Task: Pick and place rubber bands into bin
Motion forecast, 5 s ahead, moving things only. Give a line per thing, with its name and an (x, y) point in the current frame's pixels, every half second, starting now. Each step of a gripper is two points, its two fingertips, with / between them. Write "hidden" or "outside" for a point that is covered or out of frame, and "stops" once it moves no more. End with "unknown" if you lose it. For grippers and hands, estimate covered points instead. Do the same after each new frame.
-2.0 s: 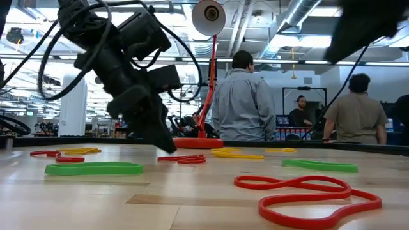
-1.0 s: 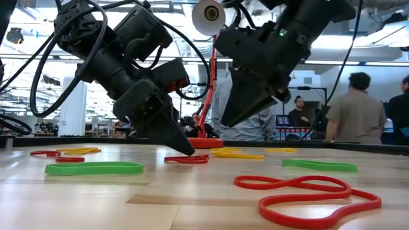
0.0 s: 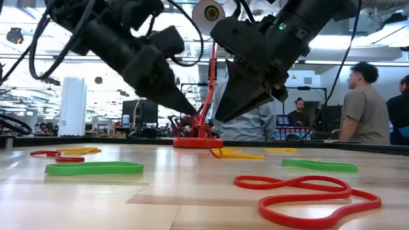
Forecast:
red rubber band: (201, 133) (190, 119) (192, 111) (195, 116) (199, 131) (247, 128) (320, 102) hidden hidden hidden hidden
robot's left gripper: (194, 115)/(194, 115) (194, 94)/(194, 94) (194, 84)/(194, 84) (198, 80)/(198, 80) (190, 98)/(190, 98) (183, 107)/(182, 109) (173, 119)/(172, 121) (174, 118)/(173, 121) (173, 119)/(172, 121) (115, 118)/(109, 118) (61, 156)/(44, 161)
robot's right gripper: (218, 119)/(221, 120) (197, 101)/(200, 103) (197, 101)/(201, 103) (196, 101)/(199, 102) (200, 105)/(201, 105) (257, 125)/(257, 125) outside outside outside outside outside

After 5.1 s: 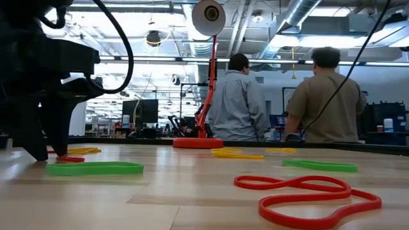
red rubber band: (58, 157) (59, 157) (85, 117) (118, 67) (151, 18) (185, 48) (227, 48) (234, 72) (237, 95) (269, 80) (309, 46)
robot's left gripper: (63, 158)/(47, 163) (72, 156)/(56, 161) (71, 159)/(58, 163) (127, 117)/(127, 117) (157, 9)/(157, 9) (192, 21)/(192, 21) (235, 29)/(235, 29) (230, 52)/(230, 52) (216, 88)/(216, 88) (204, 103)/(206, 105) (197, 115)/(197, 116)
robot's right gripper: outside (259, 21)/(264, 24) (242, 73)/(248, 74) (217, 47)/(221, 48) outside (238, 53)/(238, 59) (212, 51)/(212, 57) (213, 73)/(213, 74) (216, 83)/(216, 83) (222, 65)/(222, 65) outside

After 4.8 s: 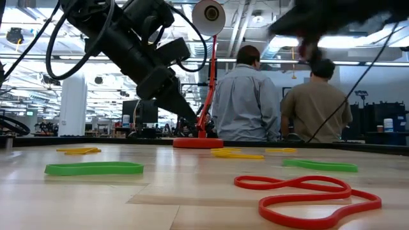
robot's left gripper: (195, 116)/(195, 118) (199, 113)/(199, 114) (204, 107)/(204, 107) stops
robot's right gripper: (266, 33)/(266, 33) outside outside outside outside outside outside outside outside outside (306, 67)/(302, 81)

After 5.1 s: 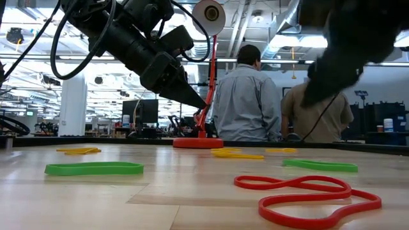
red rubber band: (309, 200) (309, 200) (309, 200) (309, 200) (309, 200) (308, 197) (307, 174) (345, 137) (387, 131) hidden hidden
robot's right gripper: (306, 94)/(303, 105) (308, 152)/(306, 160) (290, 118)/(288, 124) (311, 133)/(296, 134) (367, 172)/(326, 166) (368, 207)/(326, 185) (324, 173)/(323, 173) (351, 101)/(350, 101) outside outside outside

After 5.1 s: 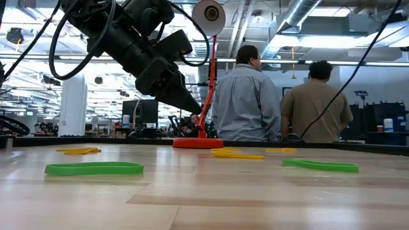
robot's left gripper: (201, 111)/(200, 112) (201, 111)/(200, 112) (201, 111)/(200, 112) (201, 111)/(200, 112) (200, 111)/(199, 113) (200, 112)/(196, 116) (200, 111)/(198, 115) (200, 111)/(198, 115) (202, 108)/(202, 110) (202, 108)/(203, 109) (189, 114)/(190, 114)
robot's right gripper: outside outside outside outside outside outside outside outside outside (301, 72)/(307, 68) (244, 53)/(250, 50)

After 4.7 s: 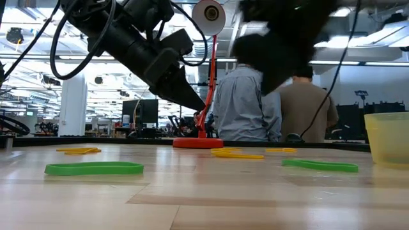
yellow rubber band: (79, 151) (79, 151) (79, 151) (79, 151) (79, 151) (79, 151) (110, 126) (162, 86) (214, 45) (220, 35) (204, 36)
robot's left gripper: (202, 109)/(204, 108) (182, 85)/(183, 84) (152, 44)/(155, 42) (129, 75)/(132, 74) (86, 134)/(86, 137) (84, 141)/(85, 146) (83, 155)/(83, 156) (168, 90)/(168, 90) (210, 37)/(210, 37) (214, 30)/(214, 30) (212, 34)/(212, 34)
robot's right gripper: (267, 94)/(274, 90) (267, 15)/(272, 12) (284, 54)/(288, 55) (269, 86)/(272, 89) (258, 54)/(260, 57) (256, 51)/(258, 55) (256, 53)/(258, 57) (256, 54)/(259, 58) (251, 47)/(252, 53) (224, 37)/(224, 44) (202, 39)/(203, 46)

